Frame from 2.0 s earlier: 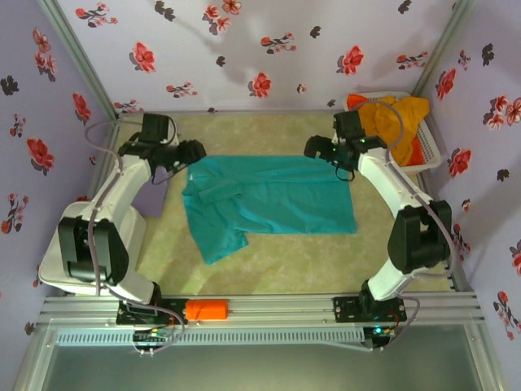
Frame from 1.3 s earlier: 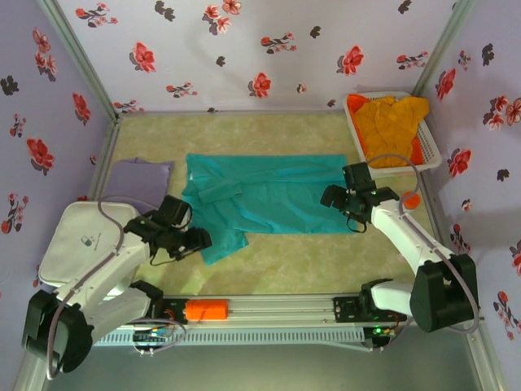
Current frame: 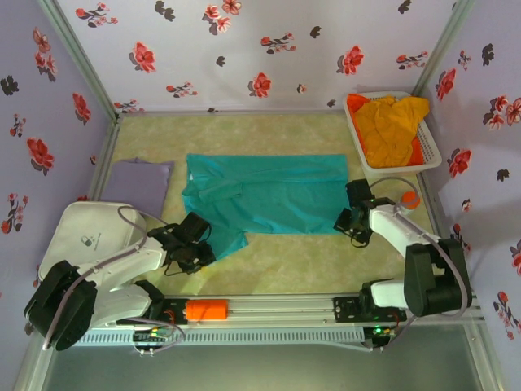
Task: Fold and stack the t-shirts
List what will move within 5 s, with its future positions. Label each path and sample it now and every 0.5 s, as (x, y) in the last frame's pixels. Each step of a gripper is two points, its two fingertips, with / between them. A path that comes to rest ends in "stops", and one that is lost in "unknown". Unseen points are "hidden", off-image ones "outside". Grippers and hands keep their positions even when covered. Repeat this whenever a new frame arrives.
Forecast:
teal t-shirt: (260, 198) (263, 200) (263, 199) (266, 192) (267, 185) (267, 184) (267, 183) (268, 182) (268, 182) (268, 183) (270, 187)
robot's left gripper: (207, 263)/(211, 261) (208, 258)/(208, 258) (205, 256)/(205, 256) (204, 216)/(204, 216) (200, 184)/(200, 184) (204, 172)/(204, 172) (206, 168)/(206, 168) (207, 161)/(207, 161) (194, 163)/(207, 159) (208, 187)/(219, 183) (199, 196)/(209, 192)
robot's right gripper: (341, 228)/(354, 235) (349, 233)/(349, 233) (348, 229)/(348, 229) (347, 211)/(347, 211) (344, 191)/(344, 191) (343, 184)/(343, 184) (336, 178)/(351, 186) (332, 179)/(347, 189) (331, 179)/(346, 189) (322, 176)/(337, 185) (325, 190)/(339, 199)

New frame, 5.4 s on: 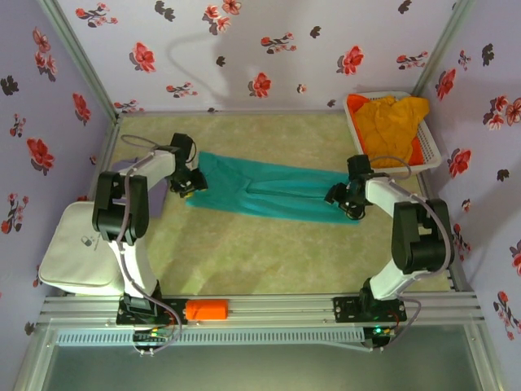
teal t-shirt: (271, 190) (271, 190) (271, 190) (269, 195) (266, 201) (264, 205) (265, 205) (265, 205) (265, 204) (265, 203) (272, 191)
robot's left gripper: (193, 194)/(203, 190) (198, 199)/(211, 195) (209, 221)/(223, 217) (212, 216)/(224, 211) (220, 196)/(232, 192) (237, 174)/(248, 171) (230, 167)/(243, 164) (216, 196)/(230, 192) (213, 217)/(229, 213) (221, 227)/(237, 223) (222, 235)/(239, 231)
robot's right gripper: (330, 201)/(345, 211) (325, 169)/(341, 177) (320, 177)/(333, 183) (319, 201)/(333, 207) (288, 230)/(302, 237) (248, 249)/(264, 254) (261, 217)/(281, 220) (263, 180)/(282, 181) (254, 173)/(272, 175) (251, 164)/(268, 167) (263, 147)/(279, 151)

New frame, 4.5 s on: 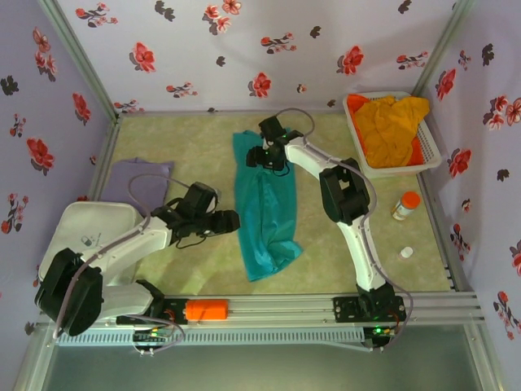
teal t-shirt: (265, 203) (272, 191) (275, 186) (275, 186) (275, 186) (275, 185) (275, 187) (275, 192) (274, 185) (274, 171) (274, 166)
robot's left gripper: (221, 227)/(237, 223) (222, 235)/(239, 231) (224, 243)/(239, 239) (233, 242)/(246, 239) (242, 245)/(252, 243) (244, 245)/(251, 243) (246, 246)/(247, 246) (248, 255)/(248, 255) (251, 232)/(251, 232) (246, 200)/(246, 199) (246, 173)/(246, 173)
robot's right gripper: (251, 164)/(268, 167) (263, 147)/(279, 150) (267, 145)/(285, 148) (295, 190)/(312, 196) (297, 240)/(312, 246) (289, 243)/(300, 248) (294, 247)/(300, 250) (302, 253)/(302, 253) (304, 230)/(304, 230) (304, 193)/(304, 193) (304, 171)/(304, 171)

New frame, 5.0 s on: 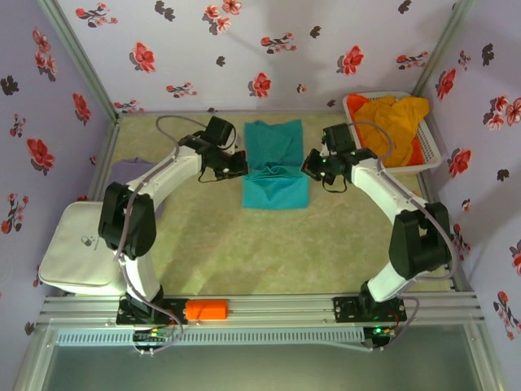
teal t-shirt: (274, 166) (275, 166) (275, 165) (275, 165) (274, 164) (274, 167) (275, 182) (278, 191) stops
robot's left gripper: (246, 173)/(246, 173) (248, 167)/(248, 167) (244, 165)/(253, 162) (238, 174)/(249, 171) (258, 198)/(268, 194) (255, 202)/(262, 199) (255, 224)/(263, 222) (246, 229)/(258, 226) (233, 239)/(245, 235) stops
robot's right gripper: (304, 171)/(304, 171) (303, 162)/(303, 162) (296, 157)/(307, 164) (296, 165)/(312, 175) (283, 182)/(296, 194) (284, 186)/(296, 197) (284, 210)/(298, 220) (294, 218)/(311, 227) (309, 231)/(322, 236) (308, 234)/(317, 238) (309, 235)/(317, 238)

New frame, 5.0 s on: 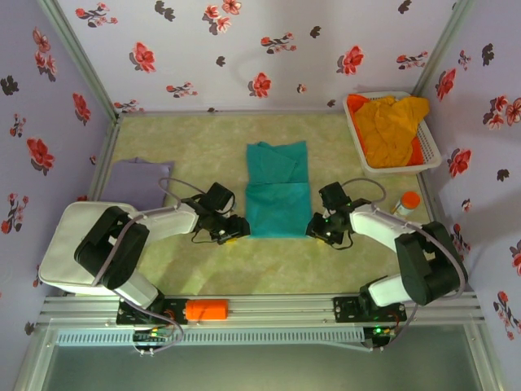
robot's left gripper: (237, 239)/(248, 235) (238, 239)/(247, 235) (244, 237)/(250, 234) (246, 236)/(249, 235) (250, 233)/(250, 233) (249, 239)/(250, 239) (247, 229)/(247, 229) (248, 213)/(248, 213) (245, 193)/(245, 193) (244, 184)/(244, 184) (247, 182)/(247, 182)
robot's right gripper: (309, 235)/(317, 238) (305, 234)/(313, 236) (304, 234)/(312, 236) (305, 234)/(312, 236) (305, 233)/(305, 233) (308, 229)/(308, 229) (313, 217)/(313, 217) (311, 199)/(311, 199) (310, 190)/(310, 190) (308, 178)/(308, 178) (308, 174)/(308, 174)

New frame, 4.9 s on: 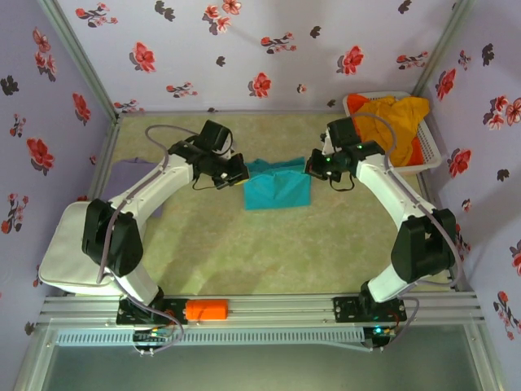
teal t-shirt: (277, 185) (278, 189) (281, 211) (282, 220) (284, 216) (288, 209) stops
robot's left gripper: (247, 178)/(247, 178) (251, 215)/(251, 215) (260, 231)/(260, 231) (245, 215)/(245, 215) (250, 200)/(250, 200) (257, 192)/(257, 191) (256, 191)/(258, 190) (249, 183)/(259, 177) (259, 182)/(269, 176) (282, 212)/(291, 205) (281, 222)/(289, 216)
robot's right gripper: (308, 172)/(308, 172) (317, 200)/(317, 200) (323, 214)/(323, 214) (312, 199)/(312, 199) (313, 190)/(313, 190) (315, 185)/(315, 185) (314, 186)/(314, 186) (307, 174)/(322, 184) (299, 175)/(313, 191) (288, 184)/(297, 206) (286, 196)/(293, 218)

